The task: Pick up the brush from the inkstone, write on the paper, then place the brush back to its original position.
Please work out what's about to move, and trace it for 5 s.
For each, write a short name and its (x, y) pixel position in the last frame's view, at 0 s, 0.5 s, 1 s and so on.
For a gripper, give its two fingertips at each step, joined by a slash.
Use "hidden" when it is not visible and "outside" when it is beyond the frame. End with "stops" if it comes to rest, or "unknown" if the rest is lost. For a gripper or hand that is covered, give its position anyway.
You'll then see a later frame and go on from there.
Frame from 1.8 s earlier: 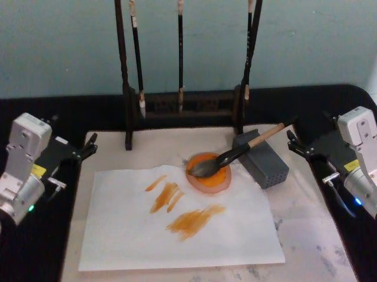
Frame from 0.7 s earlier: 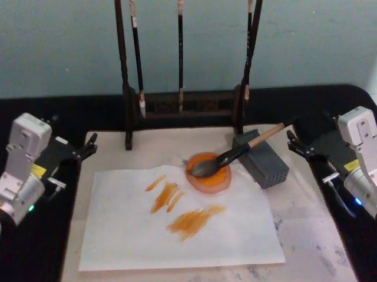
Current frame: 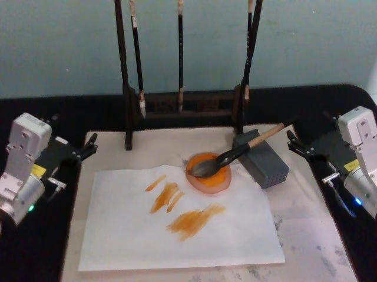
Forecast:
robot's right gripper: (289, 131)/(322, 111) (289, 131)/(322, 111) (289, 131)/(322, 111) (291, 128)/(325, 110) (287, 128)/(318, 122) (283, 126)/(307, 132) (282, 115)/(299, 128) (277, 114)/(294, 129) (271, 112)/(288, 128) (267, 110)/(285, 126) (265, 110)/(283, 126)

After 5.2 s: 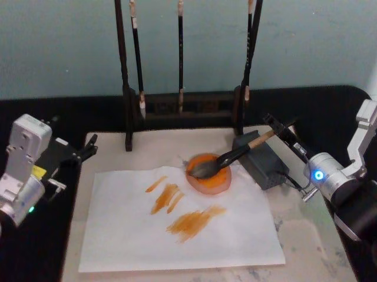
large calligraphy brush: (237, 151) (237, 151) (237, 152) (239, 150) (243, 136) (235, 130) (226, 123) (216, 116) (200, 121) (184, 129) (172, 133)
robot's right gripper: (265, 110)/(283, 126) (268, 113)/(279, 123) (273, 117)/(276, 120) (274, 115)/(277, 118) (272, 92)/(275, 95) (255, 75)/(260, 76) (240, 67)/(246, 66) (220, 64)/(226, 63) (199, 64)/(205, 62) (181, 72)/(186, 70) (167, 78)/(174, 76)

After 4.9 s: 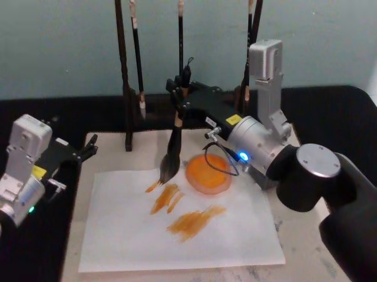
large calligraphy brush: (175, 133) (163, 136) (151, 142) (142, 151) (141, 155) (143, 156) (149, 153) (158, 149) (166, 144) (175, 135) (184, 121)
robot's right gripper: (170, 77)/(176, 75) (156, 81)/(162, 78) (142, 88)/(148, 85) (131, 98)/(137, 95) (125, 107)/(131, 103) (132, 106)/(138, 102) (140, 102)/(146, 99) (148, 97)/(154, 94) (158, 94)/(164, 90) (165, 87)/(171, 84) (176, 68)/(182, 66)

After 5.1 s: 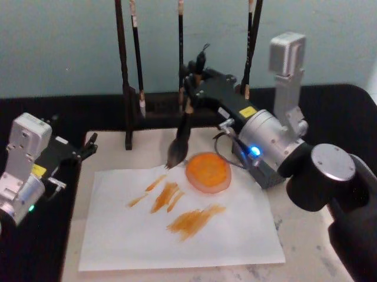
large calligraphy brush: (186, 119) (226, 112) (239, 119) (242, 123) (240, 124) (239, 126) (237, 127) (237, 130) (237, 132) (238, 134) (238, 136)
robot's right gripper: (185, 63)/(191, 61) (232, 54)/(238, 53) (256, 64)/(261, 65) (262, 72)/(267, 74) (263, 78)/(267, 81) (260, 81)/(263, 84) (262, 84)/(265, 87) (261, 88)/(265, 91) (261, 87)/(265, 91) (256, 82)/(268, 93) (254, 80)/(271, 96)

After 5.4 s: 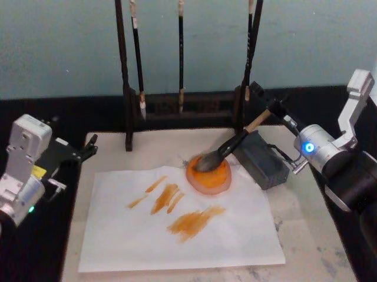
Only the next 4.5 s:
robot's right gripper: (255, 82)/(272, 98) (267, 87)/(284, 104) (275, 96)/(292, 113) (292, 106)/(309, 125) (279, 101)/(308, 107) (262, 116)/(298, 112) (259, 129)/(294, 122) stops

